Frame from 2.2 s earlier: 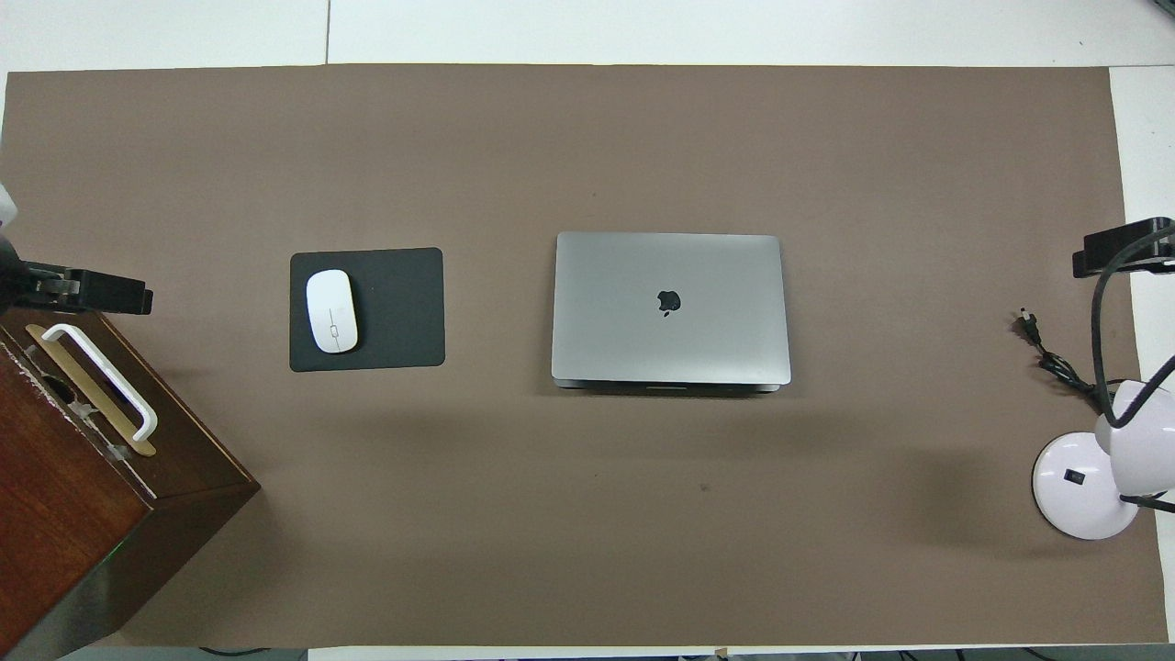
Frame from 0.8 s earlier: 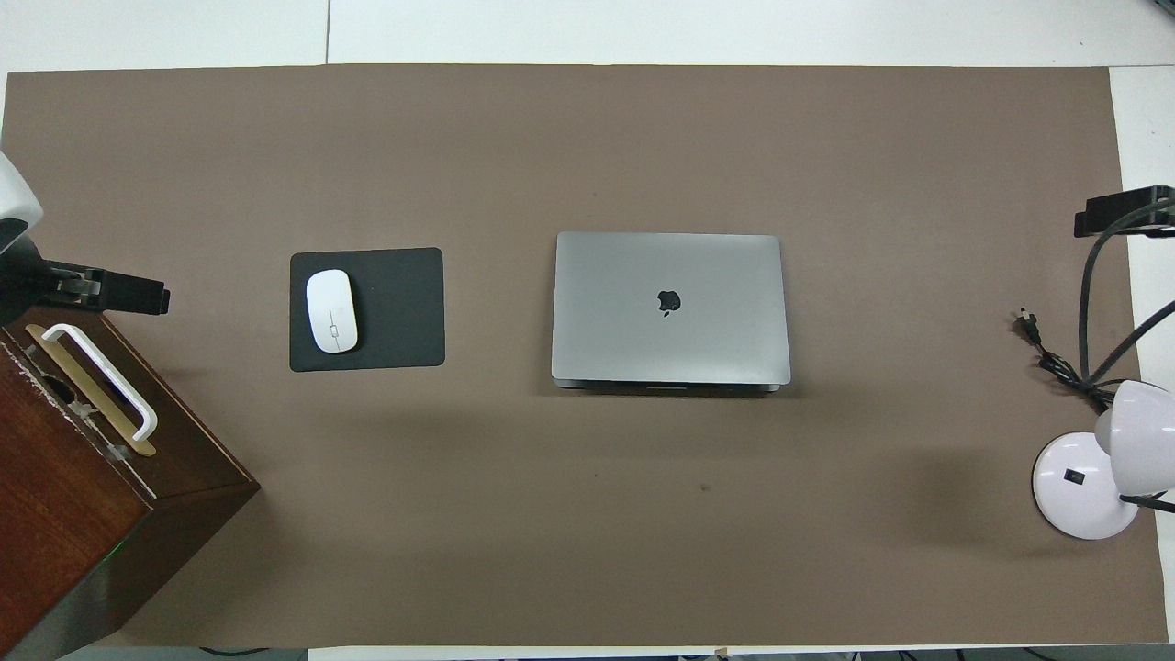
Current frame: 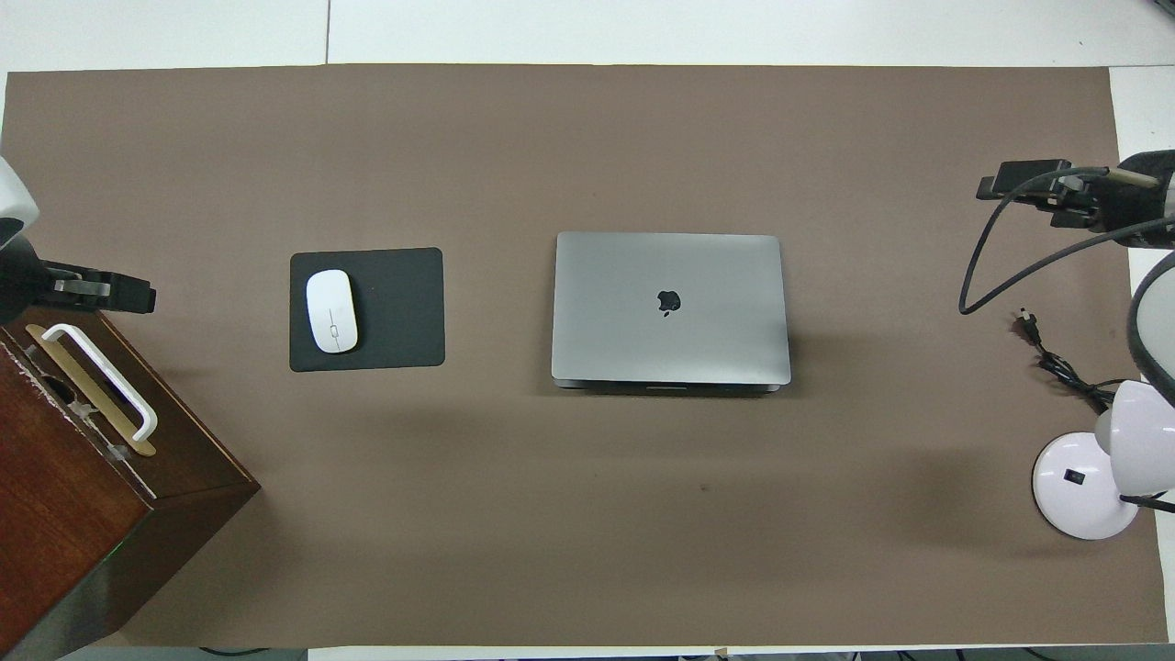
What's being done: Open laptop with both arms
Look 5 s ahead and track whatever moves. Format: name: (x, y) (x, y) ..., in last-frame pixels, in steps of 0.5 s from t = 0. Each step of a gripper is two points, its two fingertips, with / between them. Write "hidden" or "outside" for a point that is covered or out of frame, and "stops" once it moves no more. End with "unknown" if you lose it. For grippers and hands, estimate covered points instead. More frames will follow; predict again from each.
robot's left gripper: (145, 298)/(80, 293) (109, 295)/(108, 295) (125, 281)/(125, 281) (273, 300)/(272, 300) (369, 353)/(368, 353) (435, 373)/(434, 373) (482, 365)/(482, 365) (520, 383)/(520, 383) (543, 400)/(542, 400) (559, 399)/(559, 399) (571, 383)/(571, 383)
robot's right gripper: (1058, 213)/(987, 188) (952, 226)/(911, 183) (818, 249)/(795, 196) (758, 305)/(746, 250) (734, 382)/(721, 329) (726, 410)/(711, 359) (726, 413)/(710, 362) (724, 403)/(706, 353) (733, 378)/(717, 326) stops

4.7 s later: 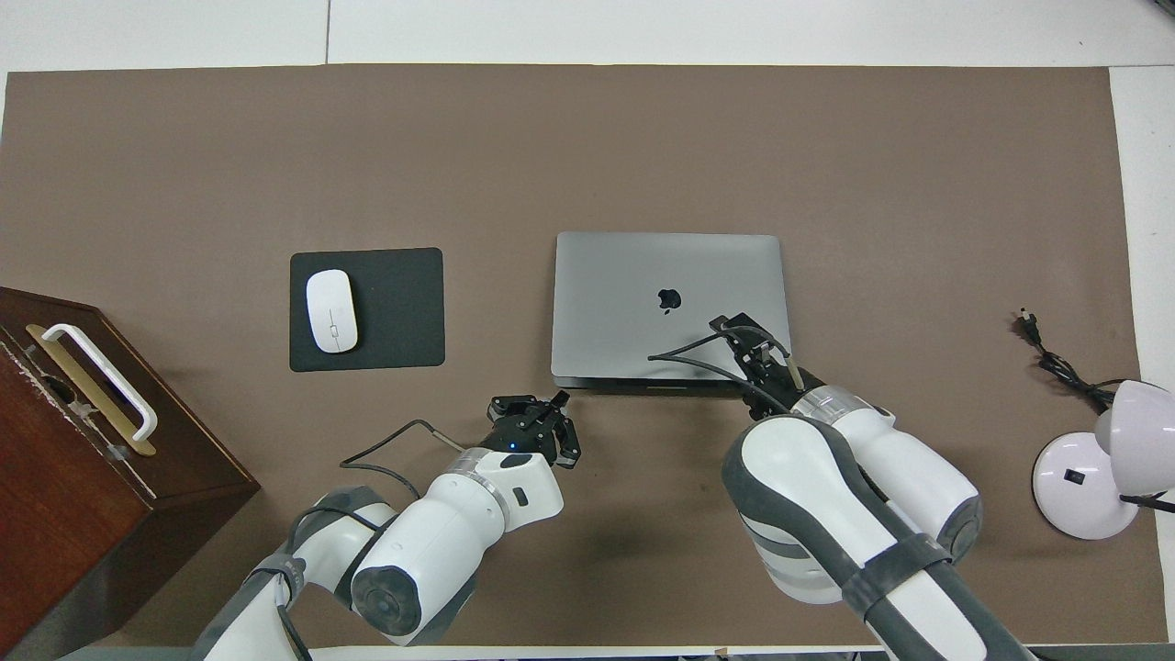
silver laptop: (670, 312) (670, 312) (670, 312) (670, 312) (672, 310) (669, 307) (673, 282) (674, 263) stops
robot's left gripper: (566, 392)/(565, 392) (572, 381)/(571, 380) (571, 370)/(570, 369) (571, 370)/(570, 369) (569, 369)/(569, 368) (569, 369)/(569, 368) (569, 369)/(569, 368) (569, 369)/(569, 368) (569, 369)/(569, 368) (563, 364)/(562, 364) (548, 353)/(547, 352)
robot's right gripper: (730, 374)/(714, 322) (730, 373)/(714, 322) (733, 370)/(717, 319) (728, 343)/(714, 290) (711, 284)/(700, 227) (728, 226)/(721, 165) (744, 185)/(743, 120) (727, 167)/(722, 104) (720, 151)/(713, 88) (733, 125)/(733, 52) (783, 63)/outside

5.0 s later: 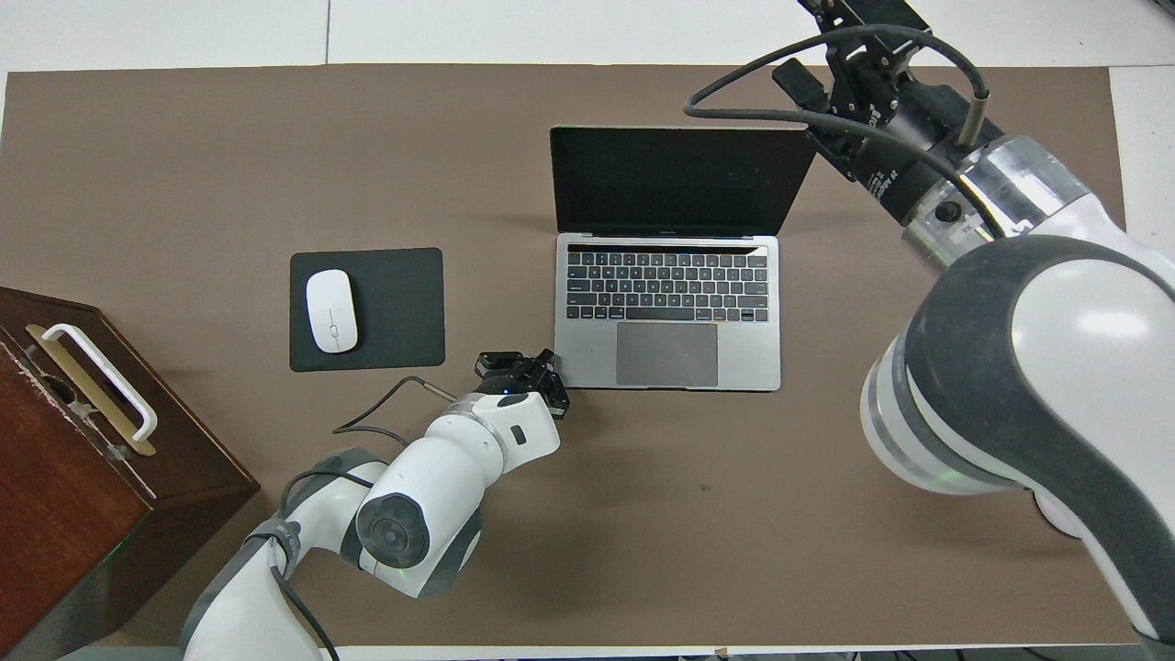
robot's left gripper: (548, 353)/(547, 353) (505, 317)/(504, 317) (414, 269)/(383, 255) (260, 266)/(175, 249) (80, 264)/outside (78, 293)/outside (83, 302)/outside stops
robot's right gripper: (782, 63)/outside (874, 113)/(821, 84) (1070, 236)/(990, 234) outside/(1102, 230) (1173, 277)/(1062, 272) (1170, 286)/(1060, 280) (1169, 285)/(1059, 279) (1138, 276)/(1034, 270) (1150, 278)/(1047, 271) stops

